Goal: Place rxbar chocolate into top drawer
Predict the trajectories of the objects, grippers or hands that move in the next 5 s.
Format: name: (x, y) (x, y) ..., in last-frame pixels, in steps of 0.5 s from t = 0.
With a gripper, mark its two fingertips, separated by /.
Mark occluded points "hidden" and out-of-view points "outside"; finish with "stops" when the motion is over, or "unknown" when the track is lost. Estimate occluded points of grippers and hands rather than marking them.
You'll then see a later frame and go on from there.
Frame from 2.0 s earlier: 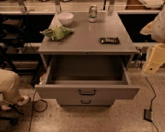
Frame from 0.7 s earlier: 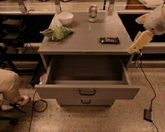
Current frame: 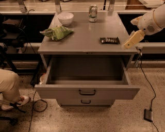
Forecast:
robot gripper: (124, 48)/(131, 22) (118, 47)/(125, 22) (112, 45)/(118, 22) (108, 44)/(113, 22) (107, 45)/(114, 27) (107, 46)/(113, 30) (107, 45)/(110, 35) (107, 45)/(109, 38) stops

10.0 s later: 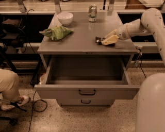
black rxbar chocolate bar: (105, 42) (102, 41) (98, 40) (105, 43) (110, 46) (111, 52) (112, 57) (108, 67) (101, 74) (100, 72) (99, 72)
robot gripper: (103, 43)/(104, 38) (99, 42)/(101, 38) (96, 41)/(98, 37) (102, 44)/(104, 39) (107, 48)/(109, 43) (108, 53)/(110, 48) (109, 59)/(111, 53) (105, 69)/(107, 63) (98, 75)/(100, 70) (97, 73)/(99, 69) (95, 73)/(98, 69)

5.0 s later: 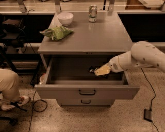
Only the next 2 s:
black rxbar chocolate bar: (99, 72) (95, 71) (93, 70) (93, 71) (93, 73)
robot gripper: (95, 73)/(98, 69) (92, 71)/(94, 68) (89, 71)/(92, 68) (89, 71)/(92, 67) (88, 72)/(94, 67)

